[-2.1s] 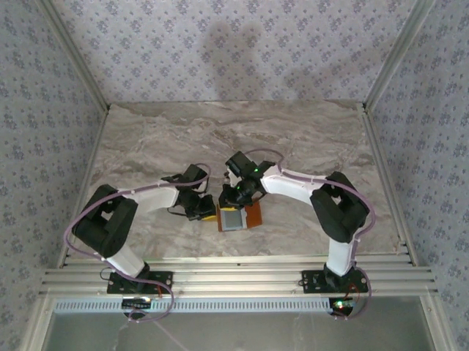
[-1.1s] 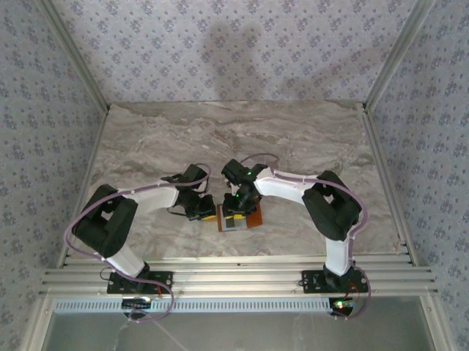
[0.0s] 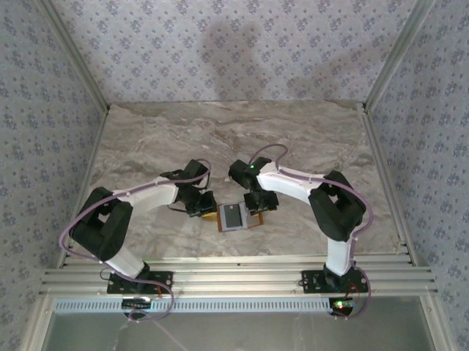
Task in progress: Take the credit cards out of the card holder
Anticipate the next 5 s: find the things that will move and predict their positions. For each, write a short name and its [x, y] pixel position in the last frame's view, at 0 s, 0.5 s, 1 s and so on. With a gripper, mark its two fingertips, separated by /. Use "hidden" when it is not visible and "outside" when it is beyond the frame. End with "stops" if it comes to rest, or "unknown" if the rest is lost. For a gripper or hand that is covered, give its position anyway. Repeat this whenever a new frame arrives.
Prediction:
robot's left gripper: [202, 205]/[204, 203] [214, 206]/[217, 205] stops
robot's right gripper: [258, 214]/[268, 211] [244, 207]/[252, 207] [233, 209]/[238, 210] [233, 212]/[239, 214] [233, 213]/[239, 214] [235, 213]/[240, 214] [237, 211]/[243, 211] [239, 213]/[245, 215] [239, 216]/[243, 216] [241, 215]/[242, 215] [246, 213]/[247, 213]

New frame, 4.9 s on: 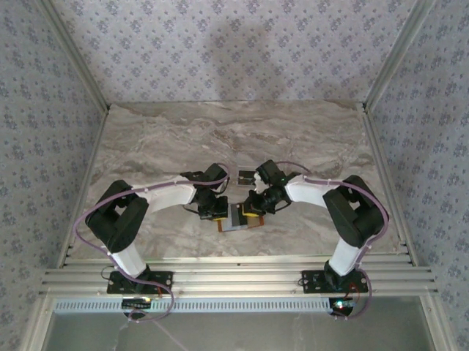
black credit card: [239, 214] [243, 213] [245, 212] [250, 209] [256, 200] [256, 187] [255, 174] [253, 173] stops
robot's left gripper: [212, 208]/[214, 207] [212, 207]/[214, 207] [212, 207]/[214, 207] [211, 206]/[212, 206] [208, 206]/[210, 205] [208, 206]/[210, 205] [207, 203]/[210, 203] [206, 201]/[209, 200] [204, 202]/[206, 202] stops
robot's right gripper: [244, 213]/[246, 214] [248, 211]/[249, 211] [250, 211]/[250, 211] [250, 207]/[250, 207] [259, 198]/[259, 198] [266, 191]/[266, 191] [258, 173]/[258, 173] [251, 166]/[251, 166] [252, 171]/[252, 171] [250, 171]/[250, 170] [249, 169]/[249, 166]

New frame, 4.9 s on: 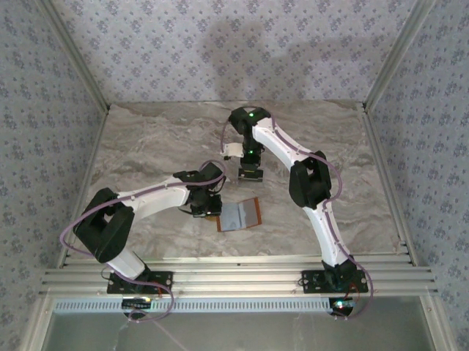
white patterned credit card: [250, 213] [250, 213] [250, 213] [250, 213] [250, 213] [250, 213] [250, 213] [249, 213] [242, 215] [233, 216] [233, 216]
robot's right gripper: [249, 170]/[250, 166] [249, 158]/[251, 154] [245, 160]/[247, 160] [244, 180]/[245, 180] [233, 194]/[235, 195] [228, 207]/[230, 207] [223, 216]/[225, 216] [222, 217]/[228, 218] [227, 216]/[235, 216] [237, 216]/[249, 215] [249, 214]/[261, 212]

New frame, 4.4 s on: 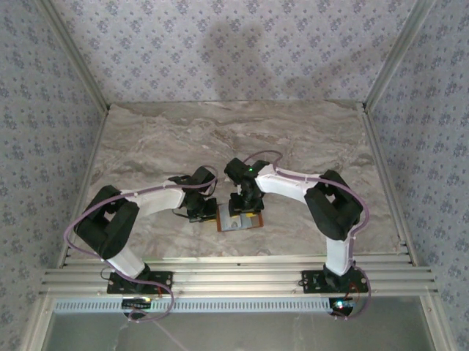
robot's left gripper: [201, 209]/[203, 209] [201, 209]/[203, 209] [208, 202]/[209, 202] [213, 203]/[214, 203] stops
robot's right gripper: [235, 216]/[247, 216] [247, 215]/[259, 213] [256, 214]/[265, 212] [251, 209]/[255, 208] [236, 212]/[238, 212] stops

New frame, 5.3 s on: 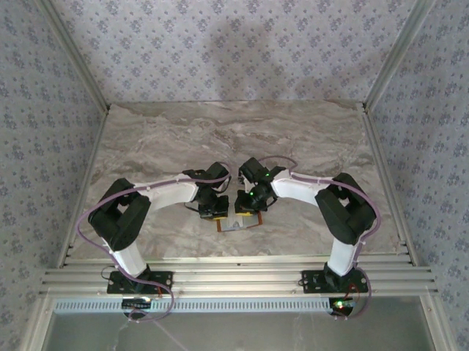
white patterned credit card: [234, 216] [234, 216] [234, 216] [236, 215] [243, 212] [246, 208] [254, 195] [263, 183] [259, 176] [255, 169] [251, 162]
robot's right gripper: [237, 213]/[241, 214] [240, 213]/[244, 213] [237, 214]/[241, 215] [240, 214]/[242, 214] [247, 208]/[248, 208] [250, 202]/[250, 202] [256, 190]/[257, 190] [265, 179]/[265, 179] [259, 160]/[259, 160] [250, 155]/[250, 155] [249, 163]/[249, 162]

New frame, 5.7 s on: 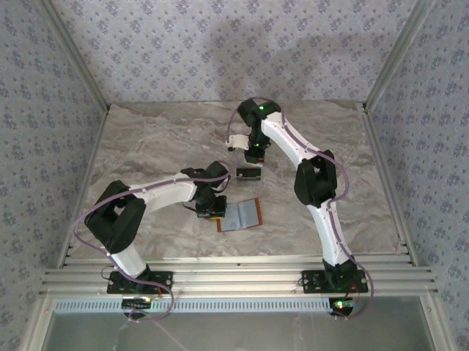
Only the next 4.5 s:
robot's right gripper: [251, 162]/[251, 162] [251, 164]/[251, 163] [248, 164]/[249, 160] [249, 172]/[250, 164] [249, 167]/[250, 158] [248, 161]/[249, 153] [249, 156]/[250, 148] [247, 150]/[249, 141] [248, 155]/[249, 146] [247, 155]/[249, 146]

